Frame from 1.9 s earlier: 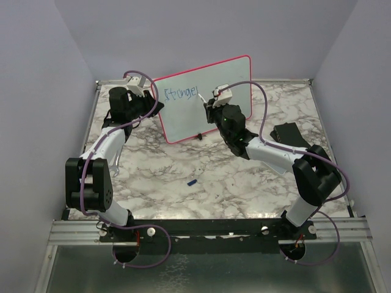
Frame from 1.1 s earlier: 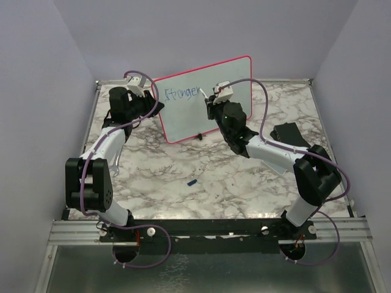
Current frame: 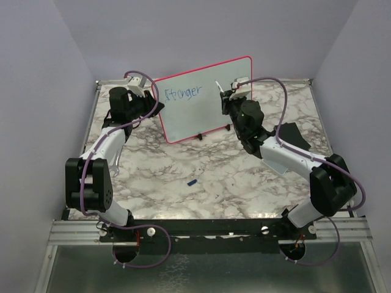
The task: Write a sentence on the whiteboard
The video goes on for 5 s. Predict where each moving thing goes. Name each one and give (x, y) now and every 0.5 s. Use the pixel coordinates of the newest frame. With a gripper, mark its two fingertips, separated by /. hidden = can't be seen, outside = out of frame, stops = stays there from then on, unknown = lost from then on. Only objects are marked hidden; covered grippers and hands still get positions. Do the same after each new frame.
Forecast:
white marker pen: (221, 89) (219, 92) (216, 93) (219, 92) (220, 92) (219, 88) (217, 88) (218, 96) (221, 96) (223, 92) (222, 86)

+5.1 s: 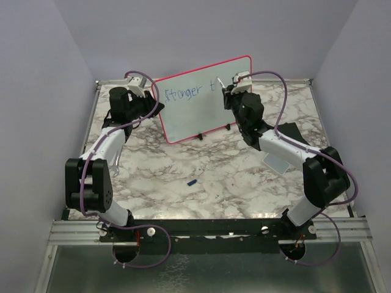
white marker pen: (222, 85) (222, 86) (224, 97) (223, 95) (223, 92) (225, 92) stops
robot's right gripper: (225, 88)/(226, 88) (224, 89)/(226, 89) (225, 99)/(226, 98) (225, 98)/(226, 98) (225, 94)/(226, 93) stops

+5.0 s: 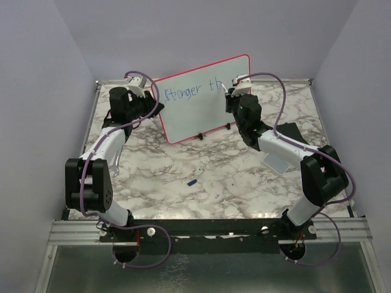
white marker pen: (226, 90) (227, 95) (229, 95) (233, 93) (235, 91) (234, 90) (233, 87) (233, 88) (233, 89) (234, 89) (236, 87)
robot's right gripper: (228, 93)/(229, 93) (228, 97)/(229, 96) (233, 94)/(234, 93) (241, 92)/(242, 92) (238, 94)/(239, 94) (236, 91)/(237, 91) (235, 89)/(236, 89) (234, 90)/(235, 90) (235, 91)/(235, 91) (237, 91)/(238, 91) (237, 88)/(238, 88)

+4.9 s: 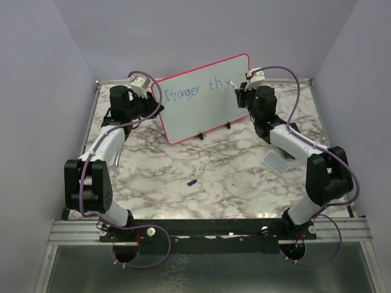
white marker pen: (236, 88) (235, 85) (234, 86) (233, 87) (235, 86) (235, 87) (237, 91) (238, 89) (241, 85) (246, 84) (242, 87)
robot's right gripper: (237, 89)/(238, 89) (235, 88)/(236, 87) (234, 88)/(235, 88) (234, 88)/(235, 88) (237, 87)/(238, 87) (237, 88)/(238, 88) (238, 92)/(239, 92) (239, 90)/(240, 90) (244, 87)/(245, 86) (248, 87)/(249, 87) (242, 91)/(243, 90)

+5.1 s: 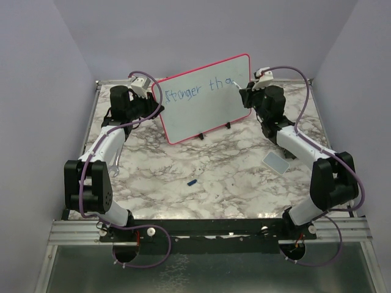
white marker pen: (240, 88) (240, 85) (240, 86) (241, 89) (242, 87) (244, 83) (244, 85) (245, 88) (245, 90) (243, 90) (210, 112)
robot's right gripper: (242, 90)/(243, 89) (242, 87)/(243, 86) (243, 88)/(243, 88) (242, 91)/(243, 91) (243, 85)/(244, 85) (245, 84)/(246, 84) (246, 84)/(247, 84) (246, 92)/(247, 91) (249, 87)/(250, 87) (244, 93)/(245, 93) (206, 119)/(207, 118)

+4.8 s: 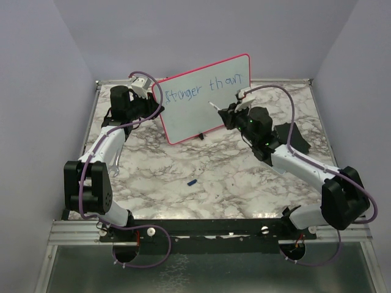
white marker pen: (218, 108) (199, 119) (198, 117) (200, 123) (202, 126) (200, 124) (202, 127) (202, 125) (200, 122) stops
robot's right gripper: (220, 111)/(221, 110) (201, 119)/(202, 119) (199, 117)/(200, 116) (201, 122)/(202, 121) (204, 130)/(205, 129) (202, 125)/(203, 124) (205, 129)/(206, 129) (204, 127)/(205, 126) (201, 122)/(202, 122) stops

